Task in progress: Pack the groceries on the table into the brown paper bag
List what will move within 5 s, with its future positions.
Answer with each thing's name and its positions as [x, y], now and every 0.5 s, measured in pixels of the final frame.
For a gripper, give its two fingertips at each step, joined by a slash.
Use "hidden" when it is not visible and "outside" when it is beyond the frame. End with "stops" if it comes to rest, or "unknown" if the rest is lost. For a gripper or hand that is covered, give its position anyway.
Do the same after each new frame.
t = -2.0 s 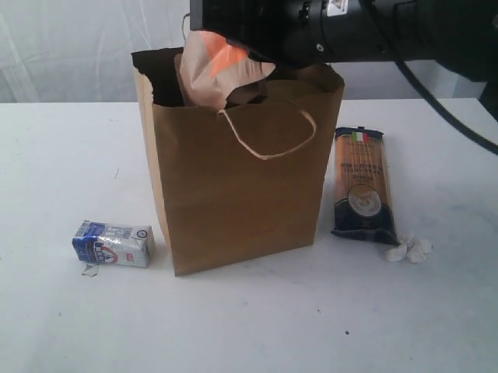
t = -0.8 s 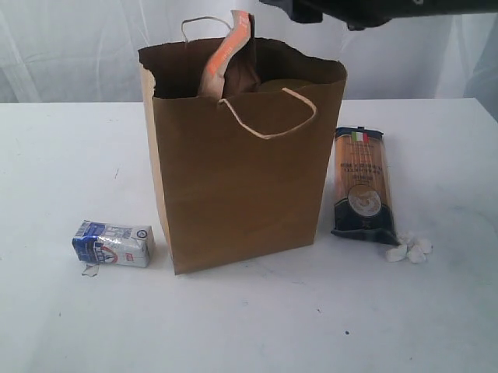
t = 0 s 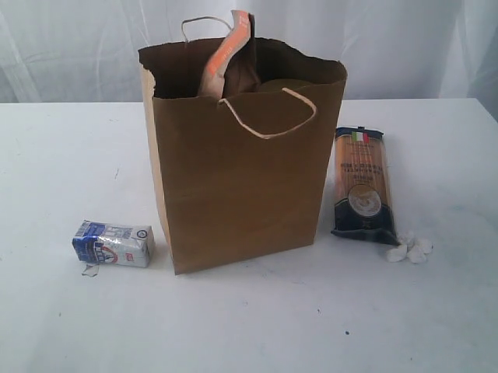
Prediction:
dark blue spaghetti packet: [363, 186] [363, 186] [363, 186] [363, 186] [363, 186] [362, 186] [362, 186] [357, 186] [373, 159] [399, 119] [424, 55]
robot's right gripper: outside [433, 100]/outside [382, 127]/[435, 126] [351, 150]/[396, 147] [338, 165]/[380, 166] [330, 168]/[383, 168] [329, 174]/[385, 177] [333, 179]/[366, 180] [351, 174]/[374, 177] [389, 97]/[415, 103] outside

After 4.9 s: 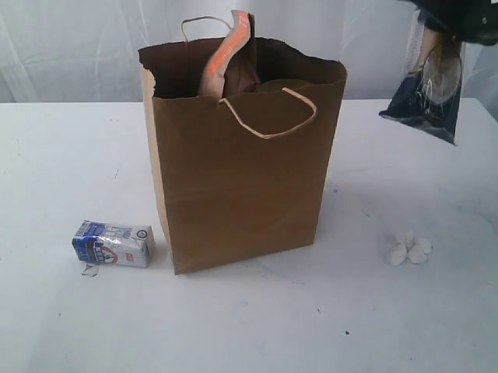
dark blue spaghetti packet: [433, 66] [388, 12] [350, 9] [338, 18] [324, 13] [283, 14] [232, 12] [201, 9] [174, 17] [165, 31] [160, 46]
robot's right gripper: [427, 4]/[456, 13] outside outside outside outside outside outside outside outside outside outside

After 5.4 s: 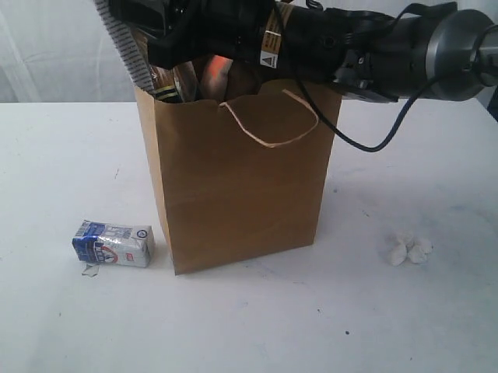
dark blue spaghetti packet: [156, 58] [157, 80] [170, 124] stops
robot's right gripper: outside outside outside outside outside [466, 60]/outside [371, 229]/[402, 209] [436, 252]/[470, 237] [416, 233]/[449, 226] [417, 241]/[449, 234] [422, 245]/[453, 237]

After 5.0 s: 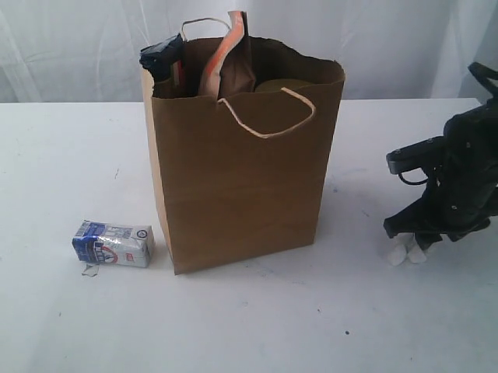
small white lump: [426, 246] [437, 243] hidden hidden hidden hidden hidden [289, 33] [286, 61] [282, 88] [282, 88]
robot's right gripper: [422, 245]/[453, 237] [423, 239]/[454, 233] [423, 250]/[452, 244] [439, 247]/[447, 245] [453, 180]/[459, 179] [456, 54]/[462, 55] [382, 0]/outside [298, 39]/[303, 36] [268, 62]/[308, 42] [317, 28]/[359, 2] [453, 49]/outside

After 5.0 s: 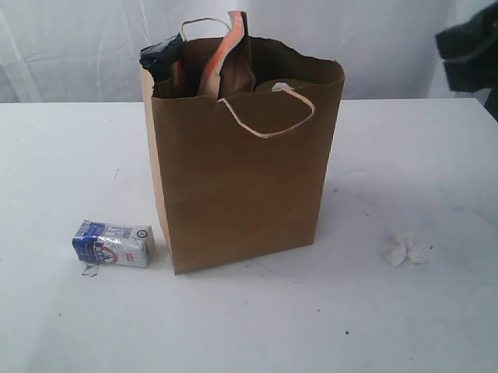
robot's right gripper: [453, 49]/outside outside [443, 242]/[485, 230] [415, 259]/[452, 252] [401, 262]/[435, 255] [409, 262]/[423, 259] [420, 256]/[427, 254] [426, 145]/[433, 145] outside [312, 12]/[319, 11] [298, 58]/[304, 56]

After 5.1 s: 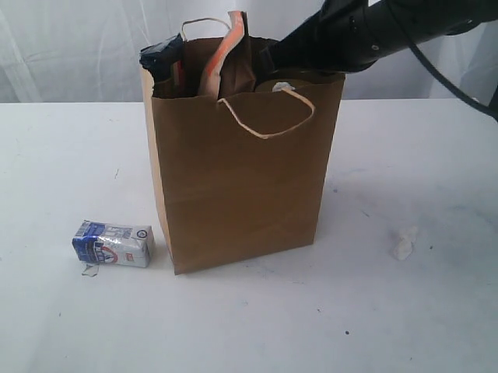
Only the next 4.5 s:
robot's right gripper: [298, 61]/[304, 59] [278, 65]/[308, 52] [314, 41]/[348, 23] [490, 24]/outside outside [424, 212]/[457, 214] [392, 225]/[429, 227] [402, 238]/[413, 238] [420, 151]/[428, 151] [449, 31]/[458, 32]

